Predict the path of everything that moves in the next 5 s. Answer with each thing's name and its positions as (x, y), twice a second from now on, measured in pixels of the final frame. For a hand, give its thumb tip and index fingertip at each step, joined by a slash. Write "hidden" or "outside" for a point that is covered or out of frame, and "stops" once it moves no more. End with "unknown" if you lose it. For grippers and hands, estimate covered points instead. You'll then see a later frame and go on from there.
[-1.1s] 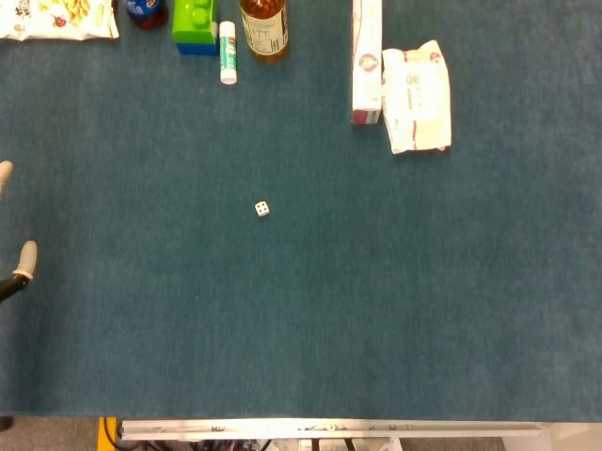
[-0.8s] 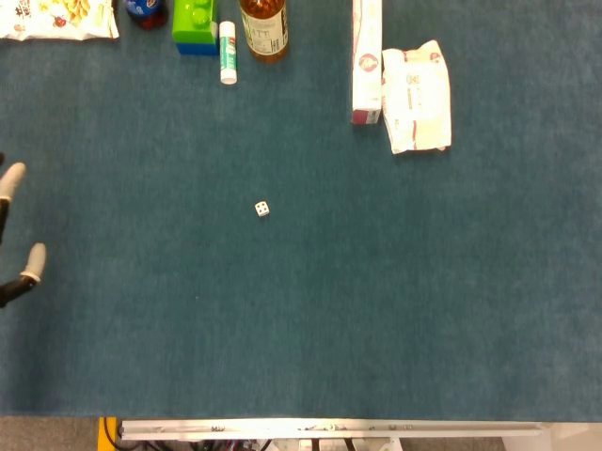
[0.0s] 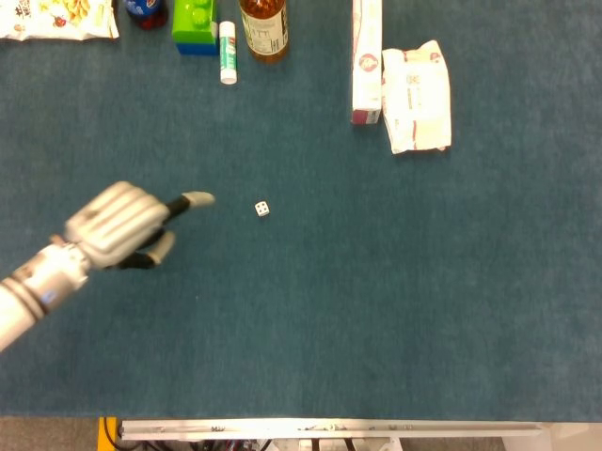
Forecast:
small white die: (262, 209) (262, 209) (262, 209) (262, 209) (249, 218) (244, 223) (244, 223) (242, 224) (238, 229) stops
white robot hand: (170, 236)/(211, 199) (231, 230)/(268, 210) (243, 217)/(277, 197) (240, 220)/(273, 202) (224, 230)/(255, 214) (216, 237)/(250, 221) (225, 228)/(256, 210) (220, 233)/(250, 216) (209, 238)/(241, 218) (165, 225)/(190, 181) (111, 202)/(123, 129)

